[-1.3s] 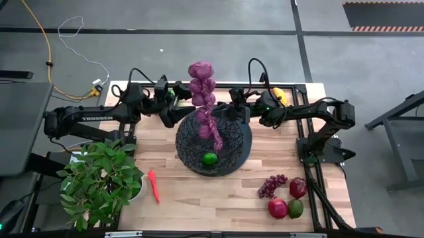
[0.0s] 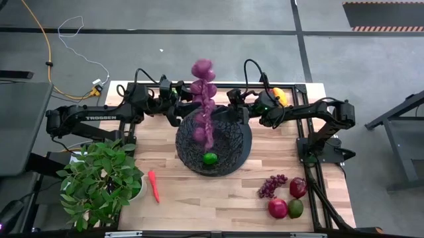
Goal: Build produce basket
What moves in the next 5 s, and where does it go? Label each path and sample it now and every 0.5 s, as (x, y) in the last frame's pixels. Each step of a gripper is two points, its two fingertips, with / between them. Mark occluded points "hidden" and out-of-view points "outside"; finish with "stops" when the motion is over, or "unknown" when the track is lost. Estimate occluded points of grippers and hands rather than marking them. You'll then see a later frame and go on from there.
purple onion string: (203, 101) (201, 99) (199, 97) (197, 95) (201, 118) (201, 139) (201, 139) (207, 138) stops
robot's left gripper: (203, 95)/(201, 104) (203, 94)/(202, 102) (195, 87)/(194, 93) (191, 85)/(193, 92) (196, 104)/(199, 111) (198, 123)/(201, 130) (196, 128)/(199, 133) (201, 126)/(205, 131) (198, 126)/(203, 130) (199, 129)/(204, 133) (198, 129)/(202, 134)
robot's right gripper: (211, 116)/(208, 116) (213, 116)/(207, 114) (216, 113)/(209, 111) (228, 100)/(222, 97) (245, 95)/(242, 91) stops

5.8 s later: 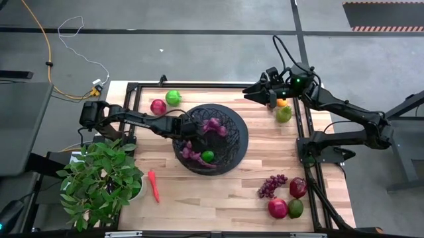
purple onion string: (201, 141) (201, 141) (201, 141) (201, 140) (201, 140) (200, 141) (202, 138) (205, 134) stops
black wire basket: (206, 140) (206, 140) (206, 140) (206, 140) (206, 140) (206, 140) (208, 137) (210, 132) stops
dark round plate: (212, 139) (212, 139) (212, 139) (212, 139) (212, 139) (212, 139) (214, 137) (217, 132) stops
green lime: (207, 156) (209, 156) (209, 156) (209, 156) (209, 156) (209, 156) (212, 152) (218, 144) (220, 141) stops
robot's left gripper: (197, 131)/(201, 137) (196, 125)/(202, 134) (195, 110)/(201, 119) (189, 109)/(192, 117) (187, 112)/(191, 118) (175, 96)/(173, 102) (162, 87)/(158, 93) stops
robot's right gripper: (244, 96)/(243, 91) (244, 96)/(243, 92) (243, 103)/(243, 99) (230, 147)/(229, 142) (209, 154)/(209, 146) (188, 147)/(188, 146) (185, 148)/(185, 148) (189, 138)/(189, 138) (200, 115)/(200, 115) (206, 114)/(206, 114) (208, 110)/(208, 110)

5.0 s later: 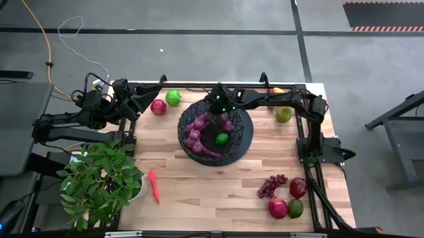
robot's left gripper: (162, 86)/(159, 92) (162, 85)/(159, 91) (162, 85)/(159, 91) (163, 85)/(161, 93) (169, 94)/(171, 104) (174, 99)/(176, 109) stops
robot's right gripper: (208, 110)/(208, 110) (220, 111)/(220, 111) (222, 115)/(222, 115) (231, 98)/(231, 98) (248, 108)/(248, 108) (249, 108)/(250, 105) (249, 115)/(249, 105) (255, 129)/(255, 119) (275, 169)/(276, 159) (279, 179)/(280, 166) (270, 134)/(280, 129)

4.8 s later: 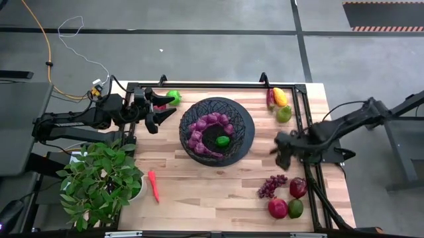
reddish sweet potato: (270, 99) (270, 99) (270, 99) (270, 99) (270, 99) (264, 88) (243, 83) (225, 103) (220, 131) (223, 145) (224, 148)
robot's right gripper: (275, 158)/(280, 148) (266, 117)/(277, 115) (264, 106)/(275, 107) (266, 105)/(275, 105) (269, 106)/(273, 106) (265, 98)/(267, 98) (247, 87)/(249, 86) (233, 112)/(233, 108) (231, 129)/(229, 126) (236, 138)/(233, 135) (236, 140)/(233, 138)

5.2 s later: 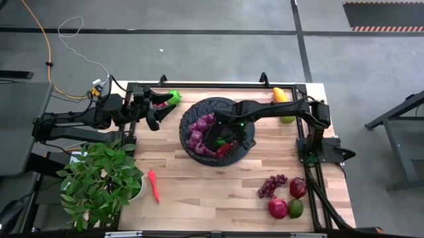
green lime: (222, 141) (217, 135) (216, 133) stops
robot's right gripper: (236, 140)/(234, 138) (239, 141)/(232, 134) (238, 130)/(234, 120) (241, 118)/(244, 109) (242, 110)/(244, 100) (242, 110)/(244, 100) (273, 98)/(283, 95) (283, 106)/(293, 106) (288, 106)/(293, 107) stops

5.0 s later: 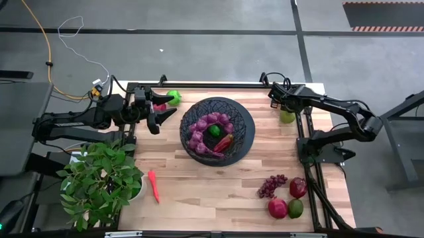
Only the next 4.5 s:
green pear: (288, 115) (288, 115) (288, 115) (276, 108) (256, 96) (229, 119) (226, 126) (221, 131) (215, 136) (211, 140)
robot's right gripper: (288, 107)/(291, 107) (288, 107)/(291, 107) (289, 107)/(289, 107) (289, 103)/(289, 103) (265, 82)/(265, 82) (231, 113)/(231, 113) (228, 117)/(228, 117) (226, 116)/(226, 116) (212, 131)/(212, 131) (204, 139)/(204, 139)

